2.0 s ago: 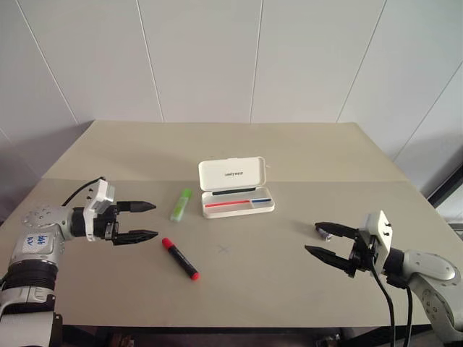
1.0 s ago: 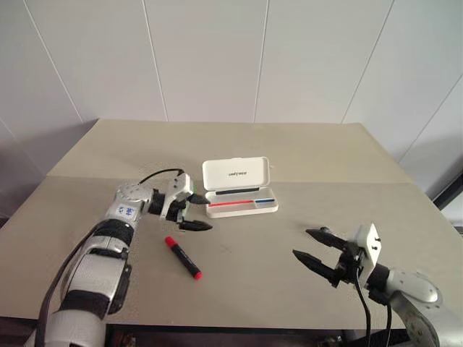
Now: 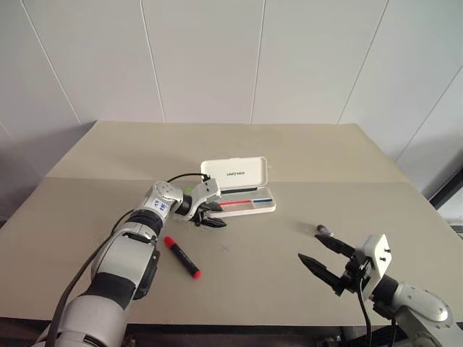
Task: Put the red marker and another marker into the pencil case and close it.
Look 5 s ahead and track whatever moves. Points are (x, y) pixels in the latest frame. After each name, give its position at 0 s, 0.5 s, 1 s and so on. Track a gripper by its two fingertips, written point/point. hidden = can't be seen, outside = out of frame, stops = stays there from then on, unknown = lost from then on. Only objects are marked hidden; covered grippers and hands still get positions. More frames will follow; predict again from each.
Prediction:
white pencil case: (238, 188) (235, 186) (239, 188) (250, 211) (247, 219) (244, 220) stops
left gripper: (222, 209)/(227, 225) (223, 211)/(226, 215) (221, 214)/(223, 220) (225, 239)/(226, 245) (227, 243)/(226, 259) (231, 238)/(228, 271) (212, 237)/(216, 264) (181, 237)/(199, 249) (150, 236)/(181, 233) (161, 247)/(189, 244) (170, 249)/(178, 246)
right gripper: (314, 235)/(298, 254) (317, 231)/(304, 253) (321, 229)/(314, 254) (330, 227)/(329, 256) (330, 227)/(329, 255) (327, 227)/(327, 255) (320, 225)/(320, 251) (310, 221)/(311, 246) (300, 218)/(302, 241) (297, 220)/(299, 244) (296, 222)/(299, 246)

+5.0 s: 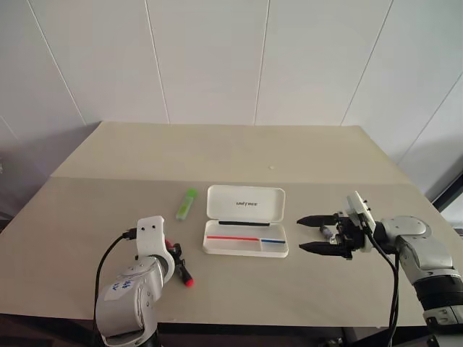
red and black marker: (178, 262) (160, 260) (179, 207) (213, 209) (235, 217) (244, 225) (250, 232) stops
left gripper: (170, 249)/(178, 246) (158, 242)/(167, 241) (192, 192)/(196, 197) (230, 200)/(233, 208) (251, 211)/(252, 220) (259, 218)/(260, 228) (267, 212)/(265, 231) (251, 198)/(256, 223) (192, 181)/(217, 189) (184, 190)/(206, 196) (176, 199)/(195, 203)
right gripper: (296, 222)/(299, 246) (297, 222)/(299, 246) (301, 218)/(303, 242) (312, 224)/(311, 250) (319, 229)/(316, 255) (323, 232)/(318, 258) (324, 231)/(318, 257) (325, 230)/(319, 255) (327, 224)/(322, 249) (324, 224)/(320, 249) (322, 224)/(319, 249)

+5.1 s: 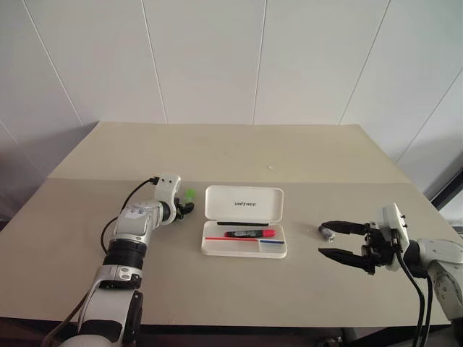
green highlighter: (184, 205) (187, 182) (197, 173) (229, 229) (233, 238) (236, 240) (234, 245) stops
small gray eraser: (326, 233) (326, 233) (326, 233) (326, 233) (326, 233) (326, 233) (326, 233) (326, 233) (326, 233) (324, 234) (304, 234)
left gripper: (174, 201)/(193, 205) (182, 180)/(192, 184) (193, 170)/(201, 179) (226, 221)/(229, 236) (231, 231)/(234, 245) (235, 232)/(237, 246) (235, 230)/(237, 254) (230, 227)/(229, 259) (219, 224)/(214, 260) (200, 214)/(196, 248) (192, 216)/(189, 250)
right gripper: (321, 224)/(318, 249) (322, 223)/(319, 248) (322, 222)/(319, 247) (323, 222)/(320, 248) (325, 225)/(321, 251) (326, 228)/(322, 252) (326, 228)/(322, 253) (328, 227)/(318, 246) (330, 226)/(311, 236) (320, 228)/(314, 232) (299, 229)/(294, 235)

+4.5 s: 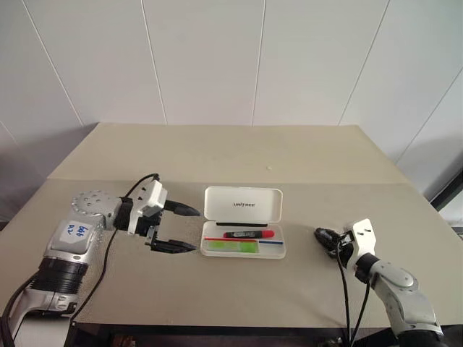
white pencil case: (243, 220) (243, 220) (243, 220) (243, 220) (243, 220) (243, 220) (243, 220) (243, 220) (243, 223) (244, 233) (245, 239)
small gray eraser: (324, 234) (304, 234) (283, 234) (271, 242) (270, 248) (273, 249) stops
left gripper: (200, 214)/(196, 248) (192, 216)/(189, 250) (184, 218)/(181, 252) (178, 221)/(175, 256) (176, 216)/(175, 250) (179, 197)/(183, 222) (186, 191)/(187, 196) (201, 193)/(201, 197) (214, 195)/(215, 199) (222, 206)/(223, 210) (226, 217)/(226, 221)
right gripper: (320, 228)/(314, 232) (299, 229)/(294, 235) (278, 230)/(274, 238) (266, 234)/(262, 246) (263, 225)/(260, 249) (270, 210)/(265, 237) (300, 210)/(294, 235) (309, 210)/(303, 235) (317, 209)/(313, 233) (337, 196)/(335, 219) (343, 191)/(343, 214)

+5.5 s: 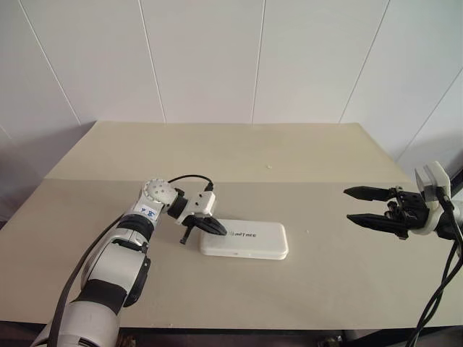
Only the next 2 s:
left gripper: (226, 231)/(225, 235) (229, 232)/(228, 236) (212, 217)/(211, 230) (184, 203)/(183, 227) (170, 197)/(169, 227)

